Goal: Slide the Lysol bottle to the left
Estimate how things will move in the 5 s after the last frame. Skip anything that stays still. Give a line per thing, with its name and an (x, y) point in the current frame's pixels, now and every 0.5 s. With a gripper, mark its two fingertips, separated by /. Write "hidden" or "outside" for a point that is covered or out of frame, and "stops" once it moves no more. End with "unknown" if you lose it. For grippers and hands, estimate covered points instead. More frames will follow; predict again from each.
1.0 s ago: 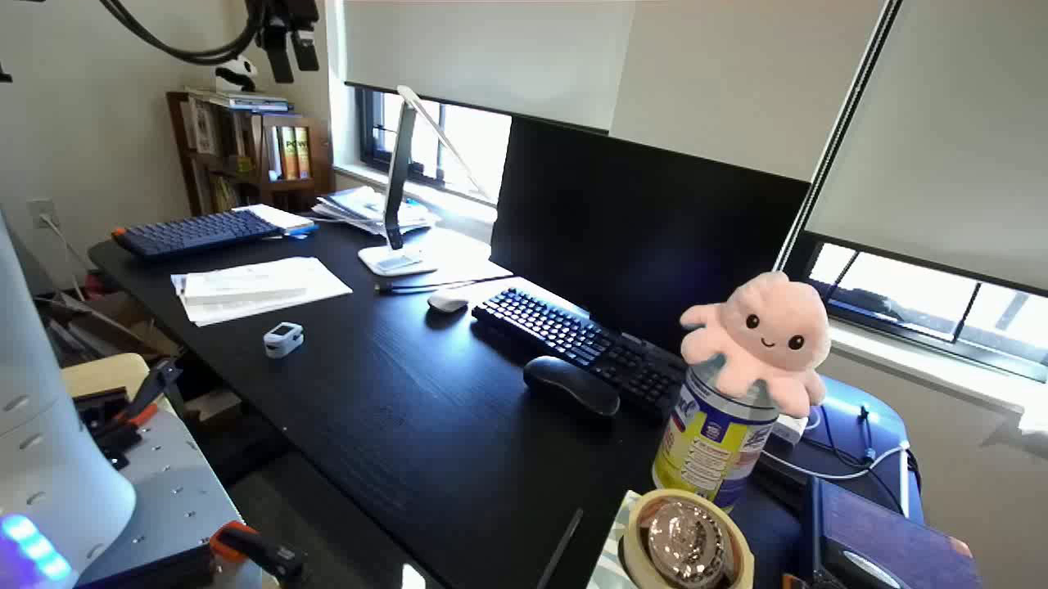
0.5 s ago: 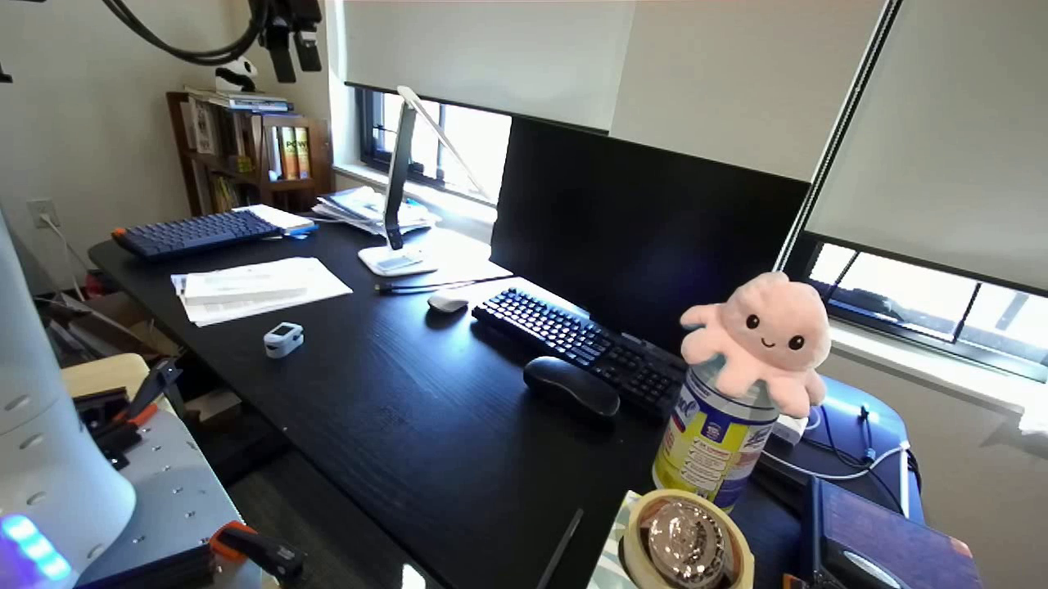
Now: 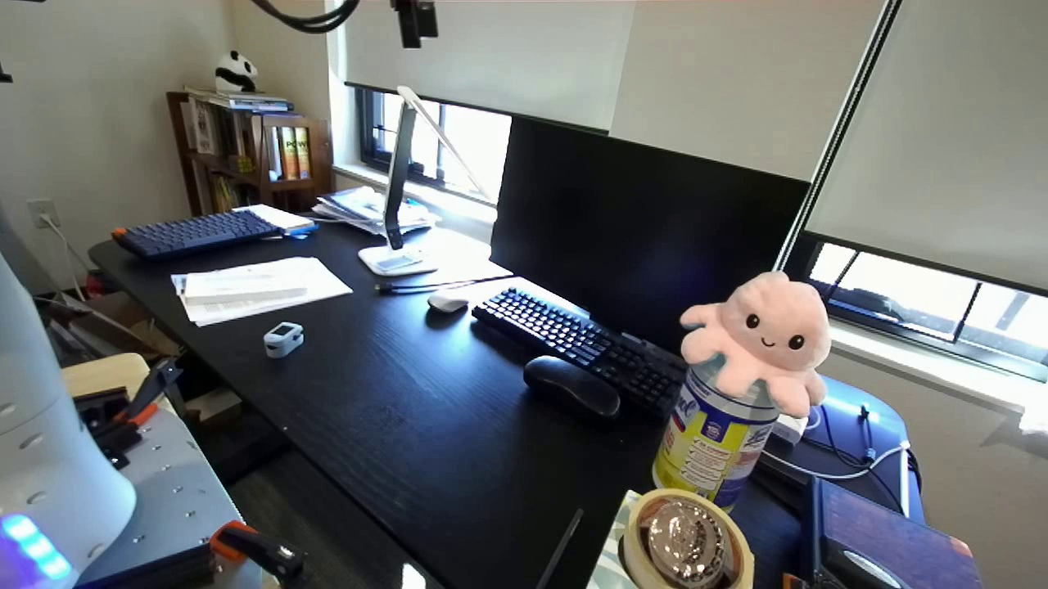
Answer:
gripper: (423, 38)/(409, 49) (575, 52)/(563, 57) (671, 82)/(654, 82) (681, 90)/(668, 88) (772, 167)/(769, 155) (819, 240)/(822, 222) (872, 289)/(868, 265) (849, 357)/(847, 329) (848, 397)/(845, 366) (817, 414)/(809, 381) (810, 430)/(795, 394)

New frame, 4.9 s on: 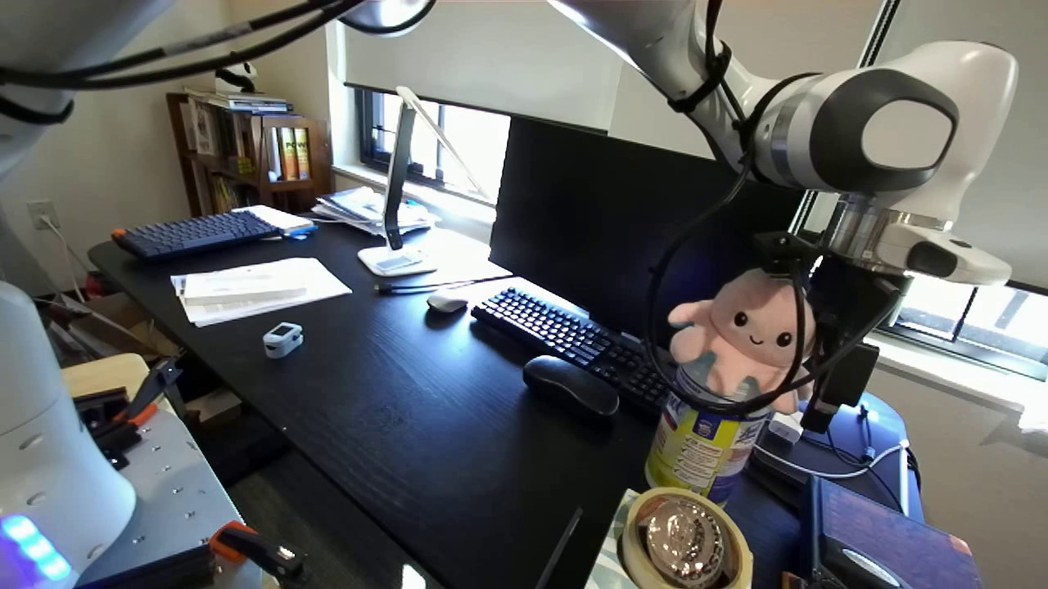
Lysol wipes bottle: (706, 434) (685, 427) (664, 421) (640, 416) (607, 415) (576, 411) (544, 413) (520, 419) (505, 420) stops
pink octopus plush: (747, 339) (720, 331) (694, 323) (667, 317) (634, 315) (598, 312) (563, 310) (538, 314) (521, 315) (512, 316) (512, 316)
gripper: (812, 428)/(798, 392) (784, 426)/(766, 390) (743, 415)/(725, 382) (729, 406)/(704, 371) (705, 409)/(680, 374) (662, 408)/(636, 373) (624, 402)/(603, 366) (595, 422)/(580, 382) (567, 433)/(563, 393) (553, 425)/(560, 387) (568, 417)/(586, 384)

